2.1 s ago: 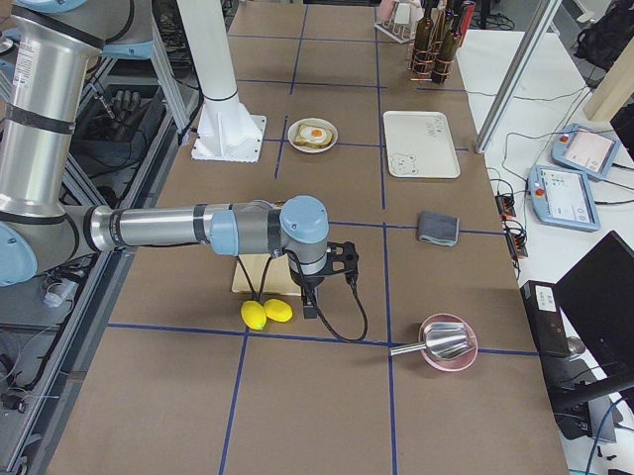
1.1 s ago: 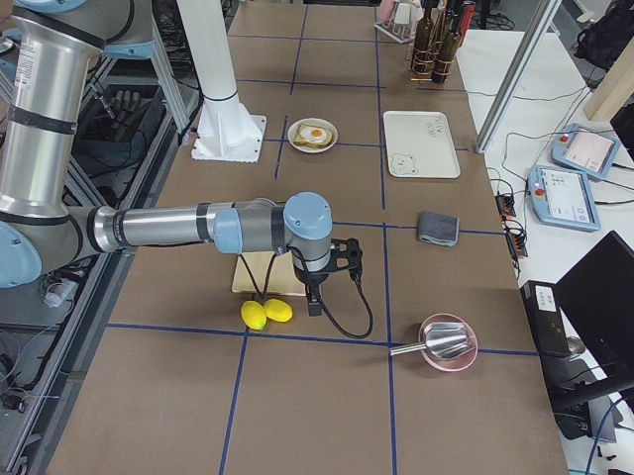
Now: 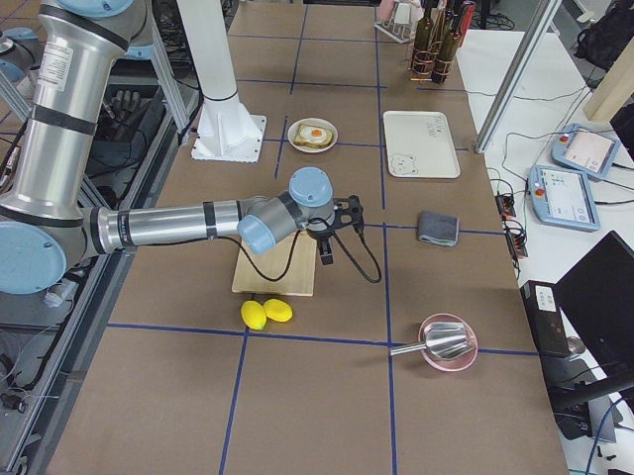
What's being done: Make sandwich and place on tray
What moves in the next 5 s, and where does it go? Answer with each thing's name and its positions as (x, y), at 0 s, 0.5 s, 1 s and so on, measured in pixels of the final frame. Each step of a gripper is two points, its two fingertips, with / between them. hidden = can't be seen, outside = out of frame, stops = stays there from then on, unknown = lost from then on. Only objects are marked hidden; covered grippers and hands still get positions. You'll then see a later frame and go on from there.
plain bread slice: hidden hidden (295, 224) (295, 224) (295, 224) (295, 224) (295, 224) (295, 224) (297, 215) (300, 199) (304, 184)
robot's right gripper: (322, 226)/(326, 255) (309, 216)/(310, 243) (298, 217)/(299, 239) (292, 220)/(293, 238) (289, 222)/(290, 236) (288, 225)/(288, 236) (287, 228)/(288, 237) (288, 231)/(288, 233) (287, 229)/(287, 231) (286, 215)/(286, 216) (296, 189)/(296, 190)

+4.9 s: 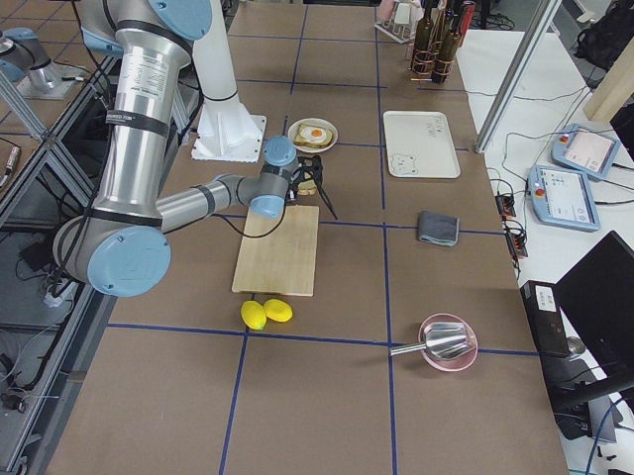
plain bread slice: (303, 186) (307, 166) (312, 146) (316, 126) stops
robot's left gripper: outside outside outside outside outside outside outside outside outside outside/(358, 1) (351, 26)/(347, 29)
robot's right gripper: (294, 192)/(294, 193) (309, 162)/(309, 163) (312, 135)/(311, 136) (313, 132)/(313, 133) (311, 136)/(311, 137) (314, 128)/(312, 143) (328, 135)/(328, 155) (346, 161)/(352, 180) (354, 214)/(367, 236) (335, 263)/(348, 290) (319, 285)/(328, 316)

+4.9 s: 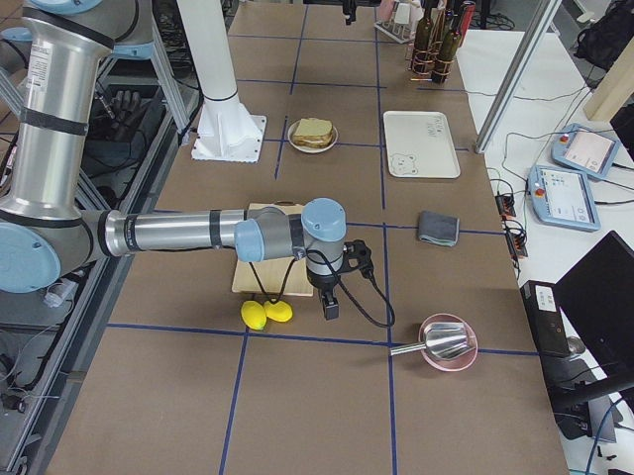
plain bread slice: (314, 129) (314, 129) (314, 129) (314, 129) (314, 129) (314, 129) (314, 129) (308, 130) (323, 121) (342, 111) (365, 107)
round white plate: (313, 136) (313, 136) (313, 136) (313, 136) (313, 136) (313, 136) (313, 136) (311, 136) (327, 127) (345, 118) (367, 114)
bread slice with fried egg: (313, 136) (313, 136) (313, 136) (313, 136) (313, 136) (313, 136) (313, 136) (310, 136) (326, 128) (345, 118) (367, 114)
robot's left gripper: (353, 22)/(348, 26) (342, 58)/(341, 62) (333, 91)/(333, 97) (324, 108)/(323, 112) (318, 115)/(316, 118) (314, 120)/(312, 124) (312, 123)/(312, 125) (312, 124)/(312, 124) (317, 120)/(317, 120) (335, 106)/(335, 106) (361, 101)/(361, 101)

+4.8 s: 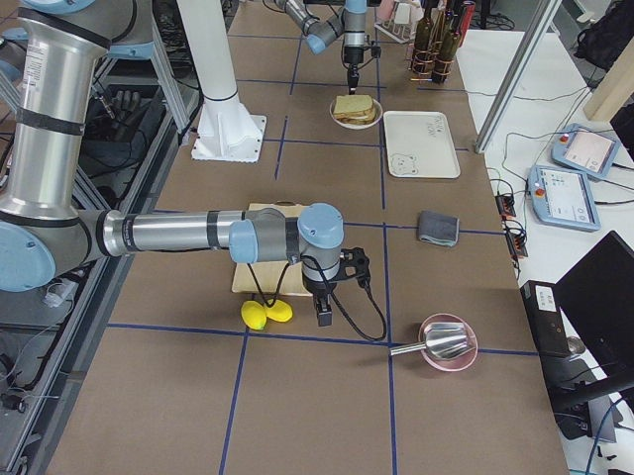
plain bread slice: (353, 105) (382, 110) (403, 118) (410, 125) (414, 131) stops
round white plate: (356, 112) (384, 116) (406, 124) (413, 131) (417, 137) stops
bread slice with fried egg: (356, 112) (384, 117) (406, 125) (413, 131) (417, 137) stops
robot's left gripper: (349, 100)/(349, 101) (377, 104)/(377, 104) (397, 110)/(397, 110) (408, 119)/(408, 119) (410, 122)/(410, 123) (409, 121)/(412, 124) (410, 115)/(416, 121) (404, 99)/(408, 105) (391, 68)/(390, 75) (389, 33)/(384, 41) (378, 10)/(373, 19)

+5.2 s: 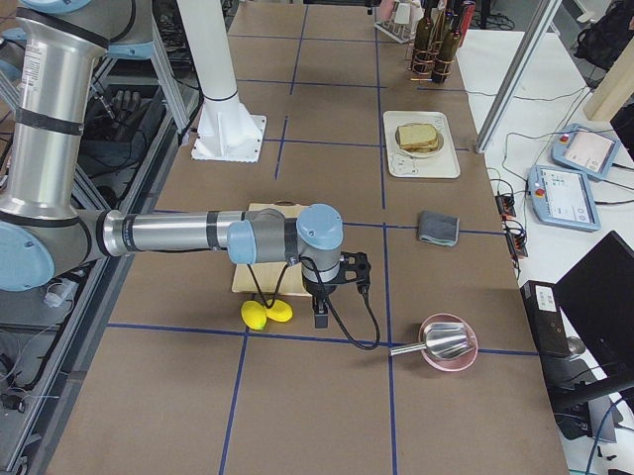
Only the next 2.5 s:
robot's left gripper: (369, 5)/(364, 15) (353, 0)/(350, 8) outside/(348, 6) stops

